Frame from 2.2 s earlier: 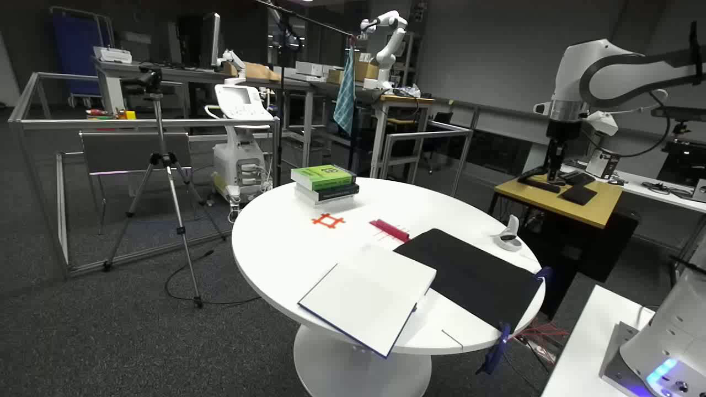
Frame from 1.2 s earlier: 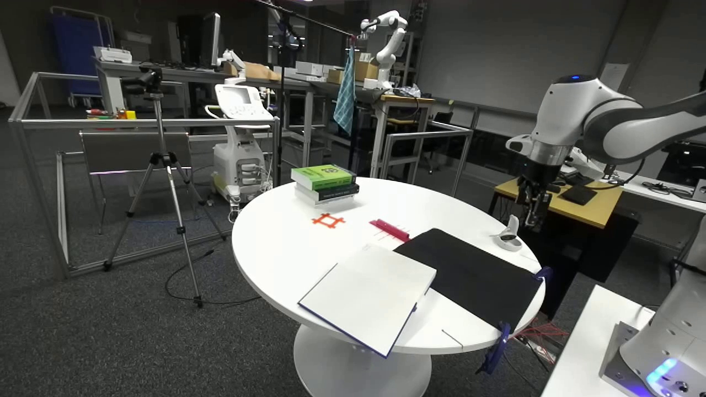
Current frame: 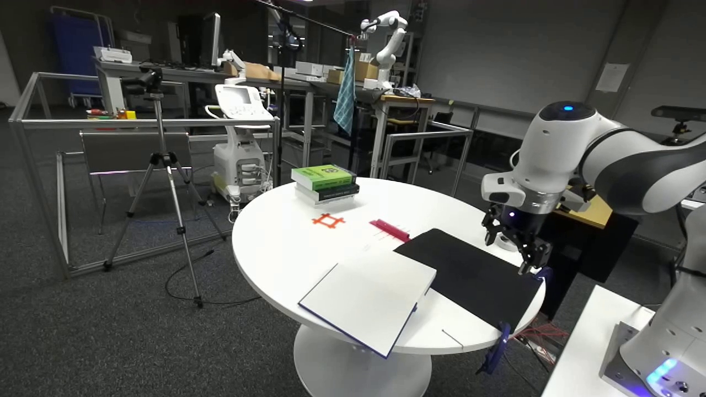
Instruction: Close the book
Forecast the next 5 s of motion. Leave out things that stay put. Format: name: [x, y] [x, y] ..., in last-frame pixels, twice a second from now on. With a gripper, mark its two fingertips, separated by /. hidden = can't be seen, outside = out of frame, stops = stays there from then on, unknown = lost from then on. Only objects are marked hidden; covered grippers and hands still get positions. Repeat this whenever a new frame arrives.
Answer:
gripper: [488, 245]/[519, 271] [487, 245]/[517, 272] [475, 262]/[503, 296] [461, 286]/[491, 320] [433, 288]/[461, 319] [429, 295]/[457, 326] [418, 291]/[442, 323] [411, 291]/[433, 322] [405, 304]/[428, 333] [395, 305]/[418, 334] [392, 304]/[415, 331]

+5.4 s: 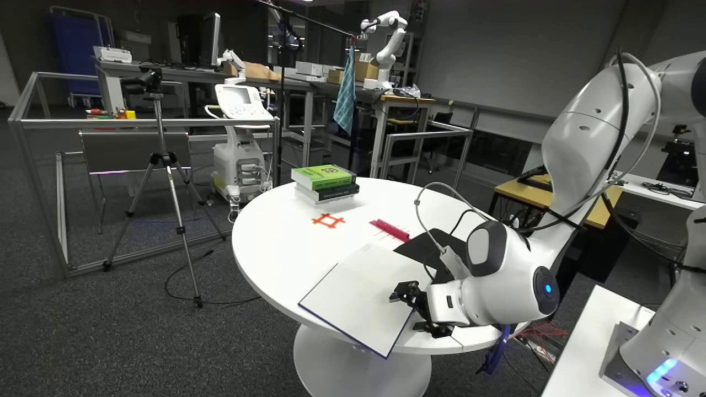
blue hardcover book: [371, 293] [371, 293] [371, 293] [370, 292] [370, 290] [370, 288] [372, 281] [374, 273] [376, 266] [378, 263] [380, 260]
gripper: [391, 302]/[413, 327] [389, 303]/[411, 328] [384, 305]/[407, 329] [381, 302]/[403, 326] [380, 300]/[402, 324] [378, 297]/[400, 320] [374, 282]/[394, 308] [373, 267]/[390, 297] [379, 252]/[391, 285] [390, 240]/[396, 275] [399, 231]/[401, 265]

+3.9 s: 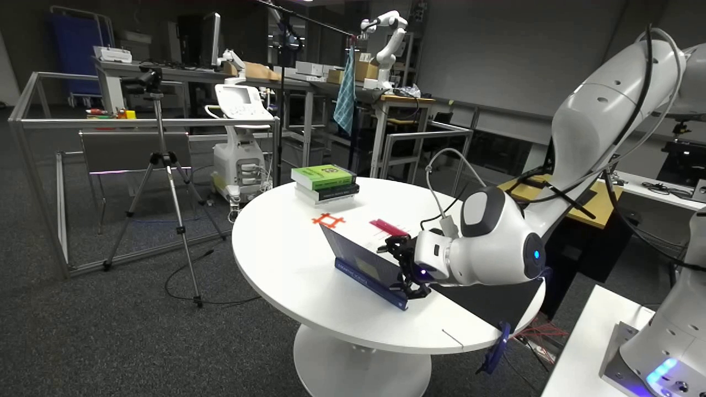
gripper: [378, 254]/[391, 287] [389, 242]/[396, 276] [398, 232]/[401, 266] [403, 219]/[403, 252] [409, 214]/[406, 245] [418, 213]/[413, 242] [418, 219]/[414, 247] [415, 226]/[412, 253] [428, 210]/[425, 236] [441, 189]/[440, 214] [451, 172]/[452, 196]

